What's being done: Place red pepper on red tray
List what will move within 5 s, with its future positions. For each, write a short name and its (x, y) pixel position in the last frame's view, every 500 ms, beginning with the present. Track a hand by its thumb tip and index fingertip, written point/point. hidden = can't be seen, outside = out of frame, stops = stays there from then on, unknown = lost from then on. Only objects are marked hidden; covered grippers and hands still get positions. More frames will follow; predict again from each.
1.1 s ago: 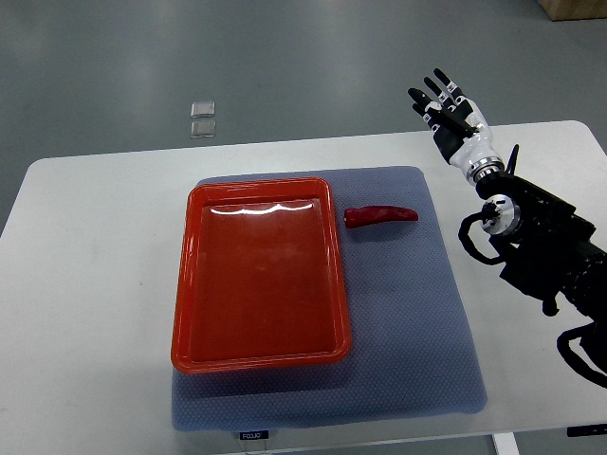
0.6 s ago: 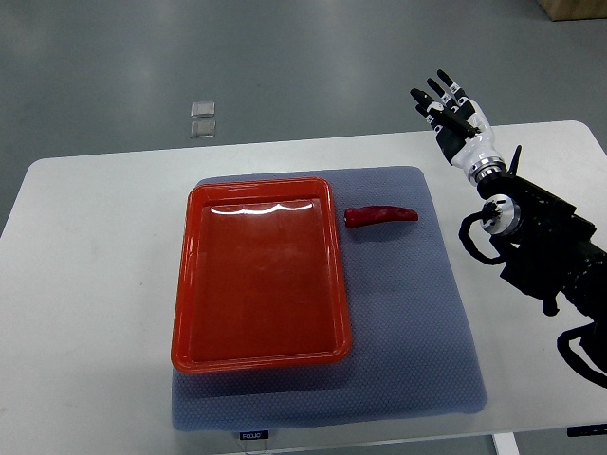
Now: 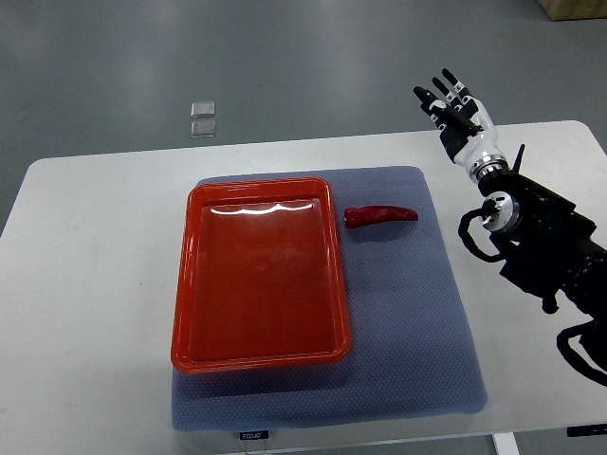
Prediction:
red pepper: (379, 215) (379, 215) (379, 215) (379, 215) (379, 215) (379, 215) (379, 215) (379, 215) (378, 212) (369, 200) (325, 178)
black and white robot hand: (416, 90)/(445, 71) (376, 91)/(406, 65) (364, 106)/(386, 59) (375, 143)/(374, 92) (391, 188)/(363, 143) (401, 220)/(356, 179) (395, 222)/(359, 180) (386, 223)/(359, 193) (382, 219)/(363, 201) (372, 207)/(354, 191) (330, 185)/(309, 168)

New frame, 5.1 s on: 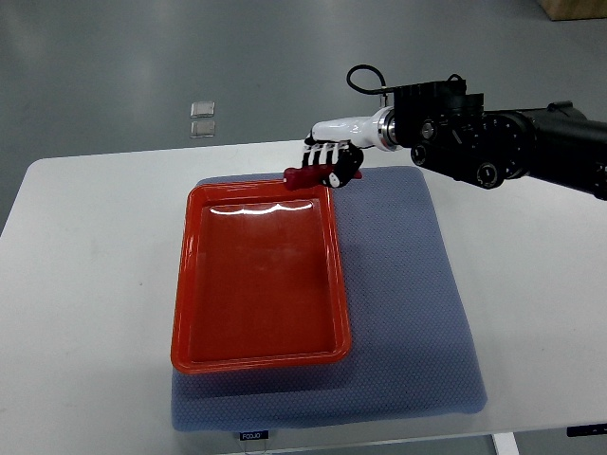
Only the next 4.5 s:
red pepper: (320, 175) (234, 241) (249, 256) (254, 285) stops
black and white robot hand: (325, 183)/(304, 166) (244, 243)/(220, 229) (261, 256)/(231, 238) (268, 264)/(222, 227) (274, 187)/(253, 135) (287, 120)/(291, 61) (332, 92)/(359, 62) (364, 94)/(395, 74) (393, 103)/(424, 87) (416, 110)/(447, 99)

